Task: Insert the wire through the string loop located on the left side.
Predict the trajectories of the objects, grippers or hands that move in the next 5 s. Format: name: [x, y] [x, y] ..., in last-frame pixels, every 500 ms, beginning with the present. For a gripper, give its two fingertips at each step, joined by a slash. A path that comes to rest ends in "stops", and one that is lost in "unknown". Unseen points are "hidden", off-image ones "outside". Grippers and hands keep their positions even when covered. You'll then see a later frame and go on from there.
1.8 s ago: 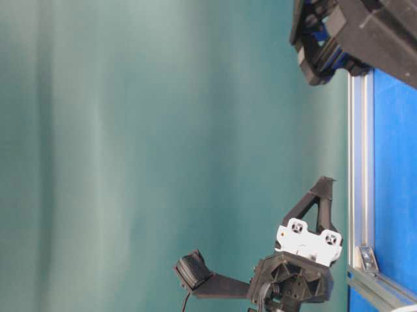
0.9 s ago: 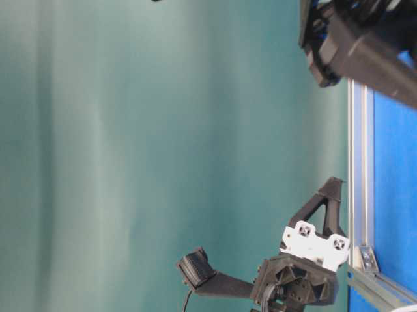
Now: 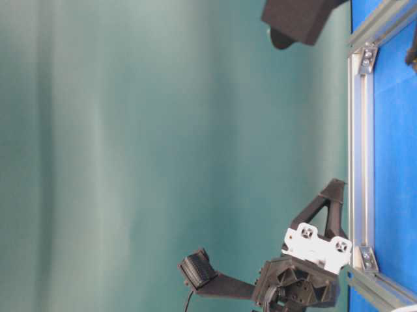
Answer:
black wire with USB plug: hidden hidden hidden hidden hidden hidden hidden hidden hidden [401, 207] [375, 170]
right gripper: outside outside outside outside outside outside outside outside outside [402, 174]/[398, 177] [376, 168]/[371, 172]

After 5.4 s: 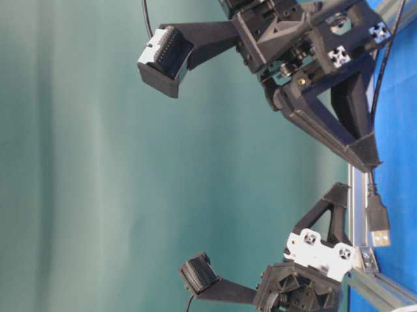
black wire with USB plug: [373, 169] [386, 206] [398, 238] [396, 246] [396, 246] [396, 246] [403, 258] [410, 271] [411, 274] stops
left gripper: [343, 185]/[345, 186] [343, 185]/[345, 186] [343, 185]/[345, 186] [343, 185]/[345, 186] [343, 185]/[345, 186] [343, 185]/[345, 186] [343, 185]/[345, 186] [343, 185]/[345, 186] [342, 185]/[344, 186] [335, 202]/[337, 203] [333, 257]/[335, 259]
right gripper: [374, 166]/[369, 170] [387, 198]/[383, 202] [398, 227]/[394, 230] [397, 234]/[392, 237] [397, 234]/[392, 237] [397, 234]/[392, 237] [405, 251]/[400, 254] [411, 278]/[406, 281] [408, 305]/[403, 308] [409, 310]/[404, 311] [409, 310]/[404, 311]

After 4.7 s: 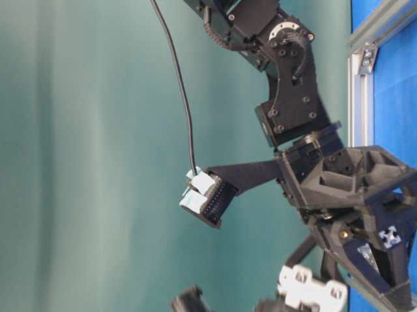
left gripper: [330, 220]/[332, 222] [334, 273]/[336, 275] outside outside outside outside outside outside outside outside outside
right gripper: [409, 310]/[404, 311] [409, 310]/[404, 311] [409, 310]/[404, 311] [409, 310]/[404, 311] [409, 310]/[404, 311] [410, 310]/[405, 311] [410, 309]/[406, 311] [410, 309]/[406, 311] [410, 309]/[406, 311] [412, 308]/[407, 311] [414, 302]/[410, 303]

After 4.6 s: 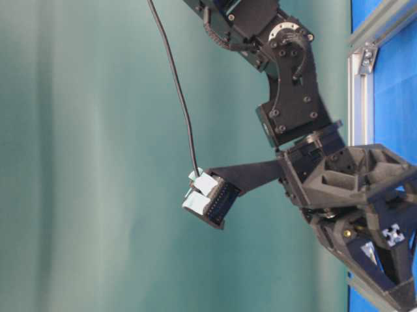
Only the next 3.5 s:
black wire with USB plug: [414, 276] [412, 281] [410, 287] [409, 292] [408, 297] hidden hidden hidden
right gripper: [412, 308]/[408, 311] [414, 301]/[410, 301] [415, 293]/[413, 291] [416, 286]/[416, 281] [416, 280]/[416, 276] stops

